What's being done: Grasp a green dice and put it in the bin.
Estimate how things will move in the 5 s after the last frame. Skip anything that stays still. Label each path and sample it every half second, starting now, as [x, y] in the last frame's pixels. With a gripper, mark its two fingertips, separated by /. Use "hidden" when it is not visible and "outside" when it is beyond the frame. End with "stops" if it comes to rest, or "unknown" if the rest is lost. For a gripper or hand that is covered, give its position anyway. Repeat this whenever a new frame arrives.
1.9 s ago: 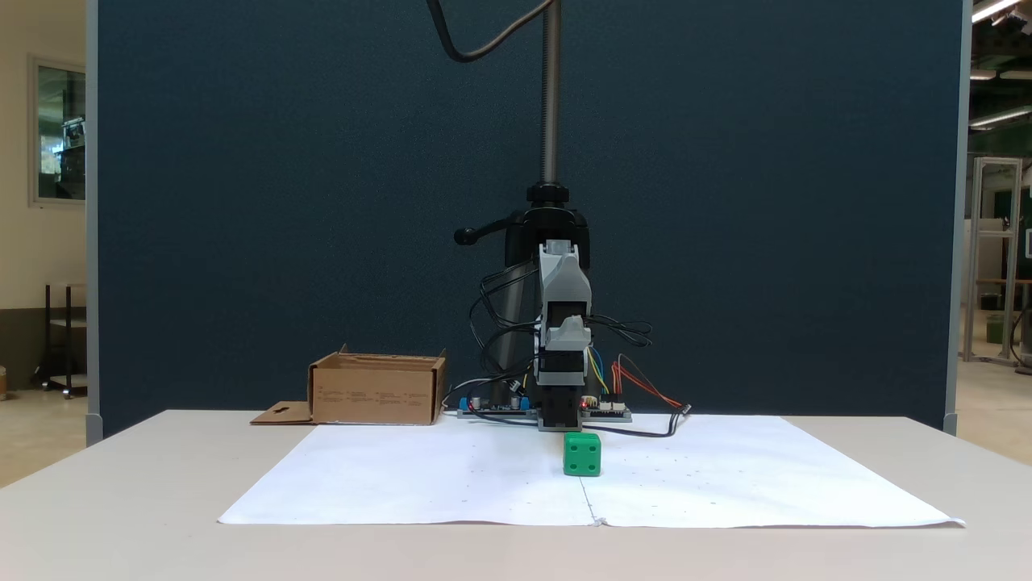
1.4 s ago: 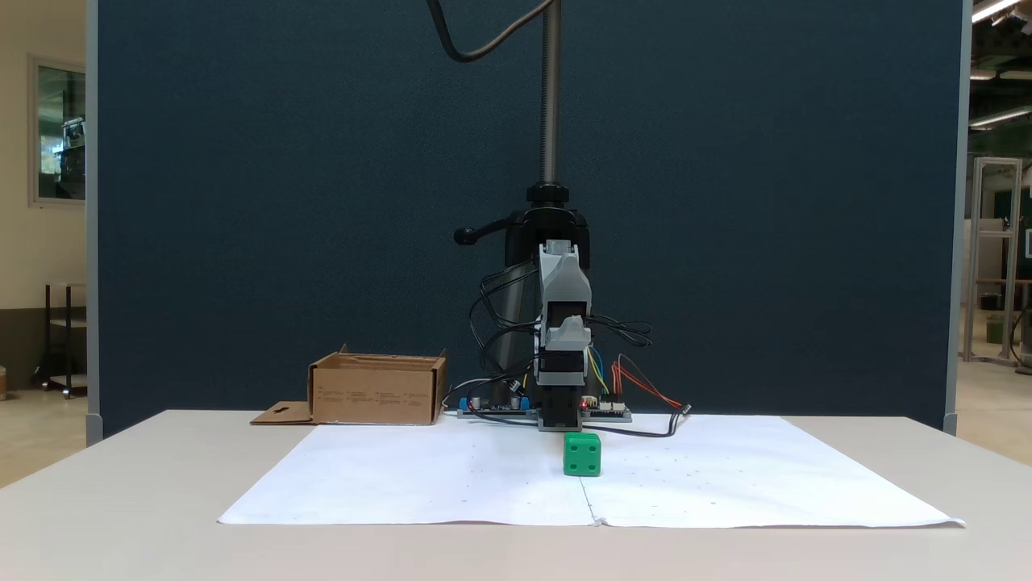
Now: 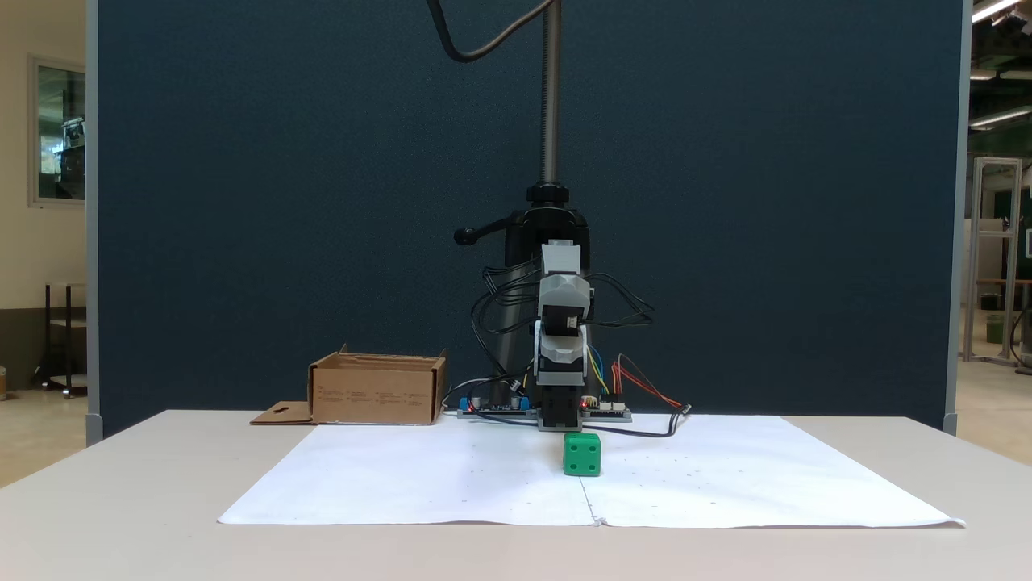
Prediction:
gripper: [574, 232]/[572, 288] [571, 230]/[569, 286] [568, 210]/[565, 265] [562, 238]/[562, 279] [572, 244]/[574, 280] [576, 279]/[579, 305] [589, 318]/[590, 338] [589, 351]/[590, 365] [585, 371]/[587, 381] [584, 392]/[587, 401] [586, 422]/[588, 426]

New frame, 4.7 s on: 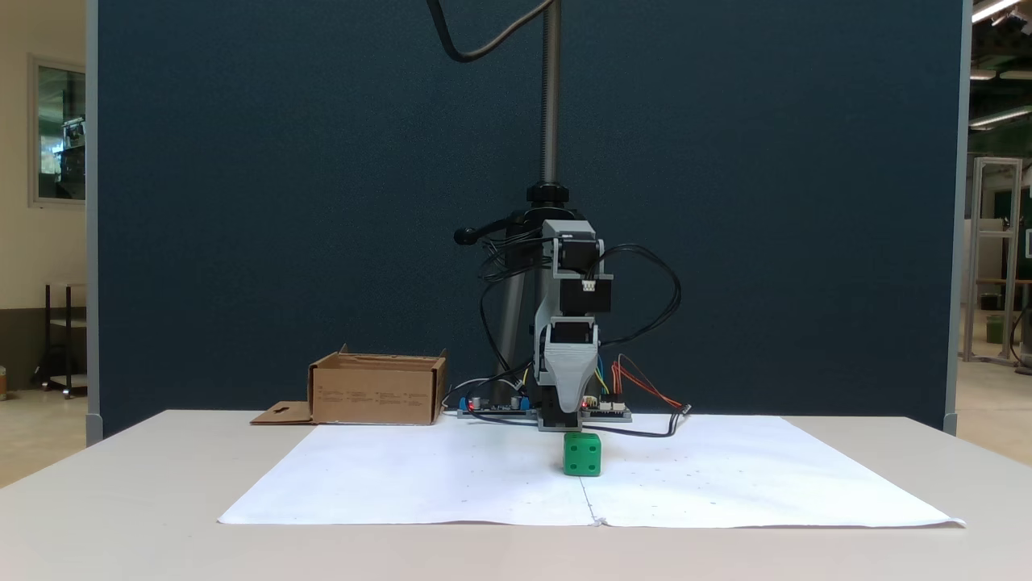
green dice: [582, 454] [582, 454] [582, 454] [582, 454] [582, 454] [582, 454] [580, 447] [569, 403] [513, 310] [392, 307] [385, 326]
gripper: [584, 404]/[587, 412] [592, 432]/[592, 435] [593, 456]/[593, 455] [594, 466]/[595, 466] [594, 478]/[594, 475] [594, 478]/[594, 478] [593, 482]/[594, 482] [590, 416]/[591, 422] [483, 299]/[495, 313] [328, 299]/[348, 310] [337, 321]/[356, 329]

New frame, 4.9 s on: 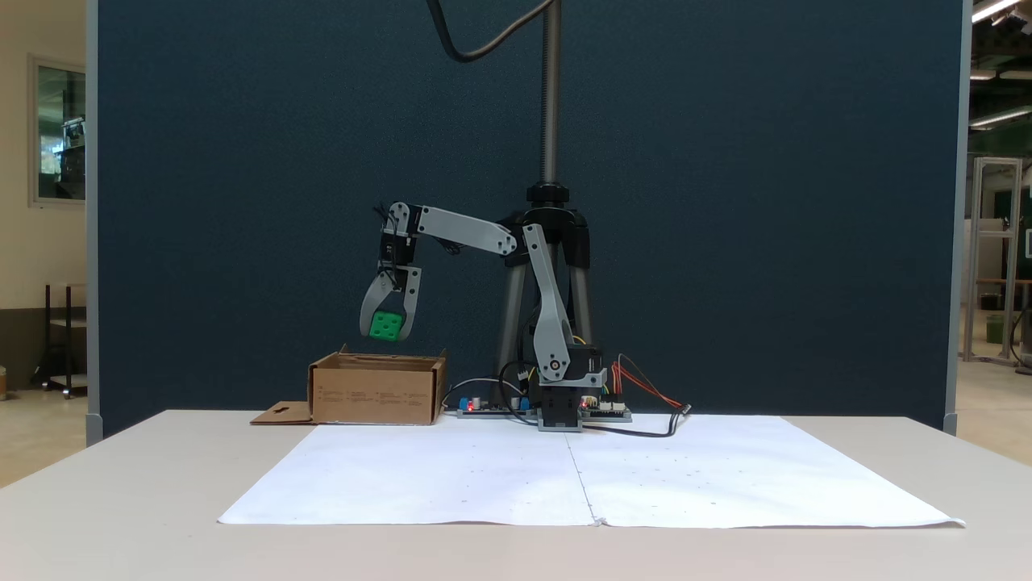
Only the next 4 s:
gripper: [337, 320]/[356, 329] [322, 325]/[358, 338] [293, 268]/[326, 296] [423, 188]/[446, 237] [542, 243]/[549, 293] [566, 296]/[569, 347] [575, 367]/[574, 413] [572, 318]/[573, 371] [569, 276]/[570, 328]

